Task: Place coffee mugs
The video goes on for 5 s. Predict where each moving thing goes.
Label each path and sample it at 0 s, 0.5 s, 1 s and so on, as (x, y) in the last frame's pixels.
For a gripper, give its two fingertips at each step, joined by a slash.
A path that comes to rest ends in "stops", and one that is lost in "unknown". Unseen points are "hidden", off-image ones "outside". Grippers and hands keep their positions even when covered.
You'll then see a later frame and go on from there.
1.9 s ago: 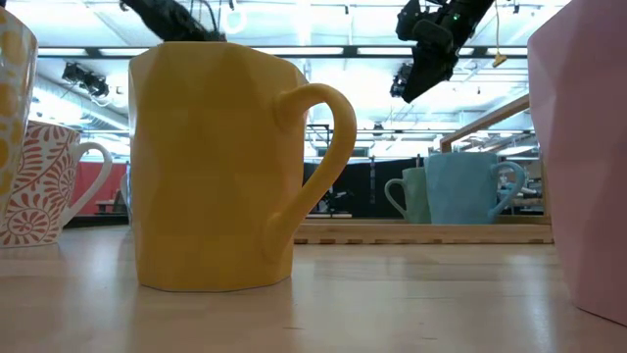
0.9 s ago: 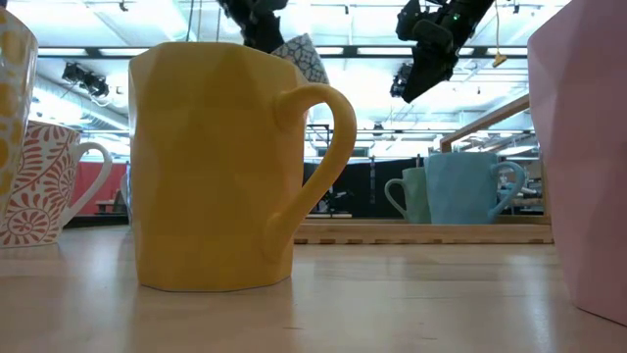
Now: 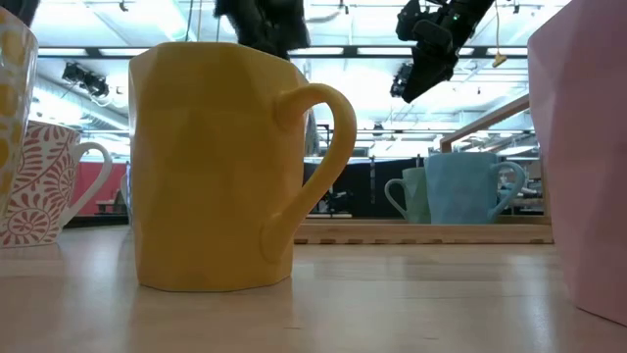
robot's left gripper: (296, 111)/(296, 111) (282, 160)/(281, 159) (278, 173)/(276, 173) (278, 173)/(277, 173) (279, 174)/(275, 173) (285, 173)/(278, 172) (292, 172)/(286, 172) (294, 167)/(288, 166) (294, 141)/(288, 140) (266, 73)/(261, 64) (237, 33)/(230, 18)

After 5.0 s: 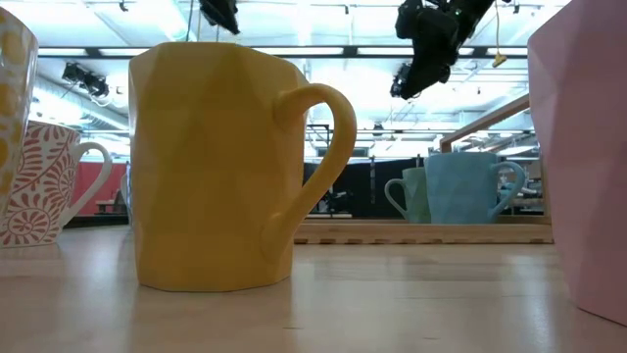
pink faceted mug: (615, 162) (615, 162) (615, 162) (615, 162) (615, 162) (615, 162) (615, 162) (615, 162) (625, 157) (625, 156) (622, 143)
robot's left gripper: (237, 33)/(230, 18) (199, 67)/(191, 51) (191, 68)/(182, 52) stops
robot's right gripper: (402, 93)/(403, 98) (395, 49)/(394, 62) outside outside outside outside outside/(592, 46) (625, 50)/(583, 83) outside/(622, 141) outside/(611, 135) (616, 127)/(601, 135)

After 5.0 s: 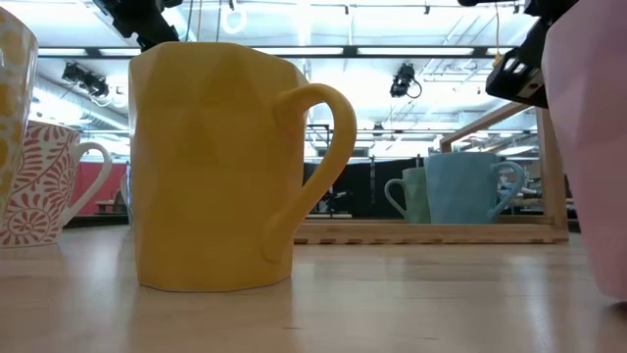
pink faceted mug: (622, 143) (570, 76) (456, 108) (368, 138) (379, 161) (388, 178) (391, 180) (396, 175) (395, 173) (404, 186) (406, 188)
robot's right gripper: (616, 127)/(601, 135) (511, 70)/(503, 77) (379, 76)/(376, 79) (353, 120)/(352, 121) (357, 131)/(356, 132) (377, 163)/(375, 163) (377, 162)/(375, 162) (381, 160)/(379, 162) (379, 160)/(377, 161) (390, 176)/(387, 177) (390, 176)/(387, 178)

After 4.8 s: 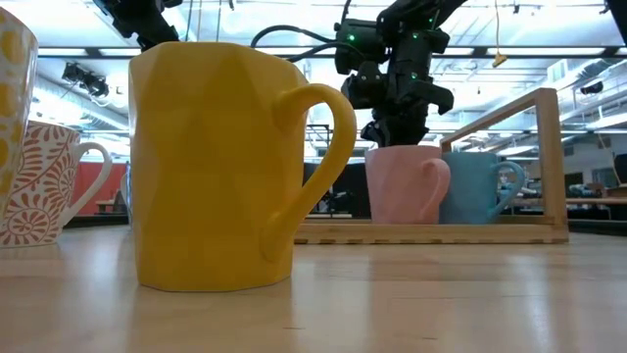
robot's left gripper: (193, 66)/(185, 51) (193, 66)/(185, 51) (193, 66)/(185, 51) (193, 66)/(185, 51) (194, 71)/(189, 57) (191, 87)/(196, 81) (142, 117)/(153, 116) (140, 138)/(150, 136) (139, 163)/(149, 161) (148, 172)/(158, 171) (146, 184)/(155, 183)
robot's right gripper: (390, 176)/(387, 178) (390, 176)/(386, 178) (392, 175)/(384, 179) (392, 177)/(384, 180) (392, 177)/(384, 180) (392, 177)/(384, 180) (392, 172)/(384, 175) (386, 132)/(379, 136) (365, 92)/(360, 97) (360, 89)/(356, 93) (360, 89)/(356, 94)

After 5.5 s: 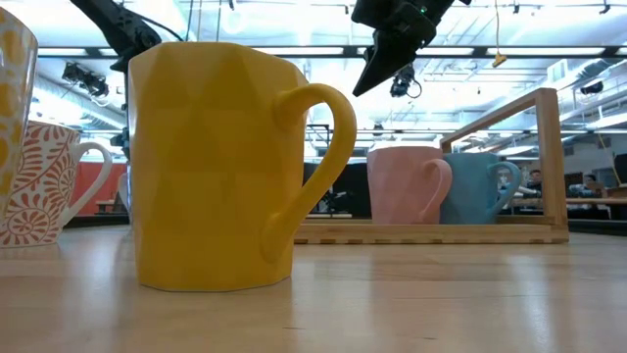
grey and white diamond-patterned mug: (157, 194) (158, 193) hidden hidden hidden hidden hidden (302, 140) (295, 142) (285, 144) hidden
robot's left gripper: (149, 185)/(152, 184) (150, 184)/(152, 184) (159, 156)/(161, 155) (183, 108)/(185, 108) (211, 83)/(212, 82) (245, 64)/(246, 63) (270, 95)/(271, 94) (302, 115)/(303, 114) (298, 116)/(299, 115) (281, 121)/(282, 121) (272, 123)/(273, 123)
robot's right gripper: (360, 89)/(356, 94) (360, 89)/(356, 94) (360, 89)/(356, 94) (360, 89)/(356, 94) (330, 72)/(334, 78) (314, 48)/(321, 59) (311, 41)/(318, 53) (330, 73)/(337, 84) stops

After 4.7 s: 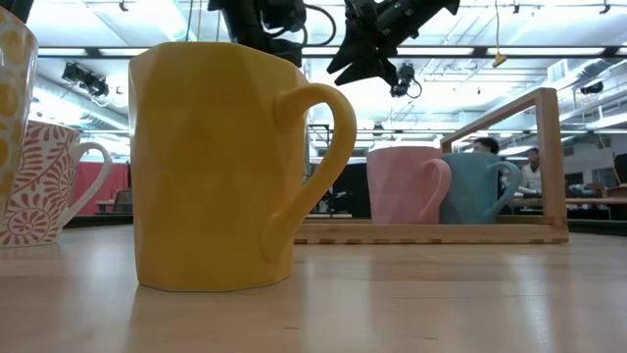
grey and white diamond-patterned mug: (276, 145) hidden hidden hidden (338, 136) (327, 157) (312, 174) (308, 177) (305, 192) stops
robot's left gripper: (276, 124)/(277, 123) (270, 119)/(272, 119) (273, 96)/(274, 96) (308, 75)/(309, 75) (332, 96)/(333, 96) (333, 138)/(333, 138) (314, 153)/(314, 153) (311, 154)/(312, 154) (313, 173)/(313, 174) (317, 175)/(317, 175) (318, 176)/(318, 177)
robot's right gripper: (329, 71)/(336, 83) (329, 71)/(336, 83) (330, 71)/(336, 83) (355, 82)/(361, 91) (378, 86)/(385, 94) stops

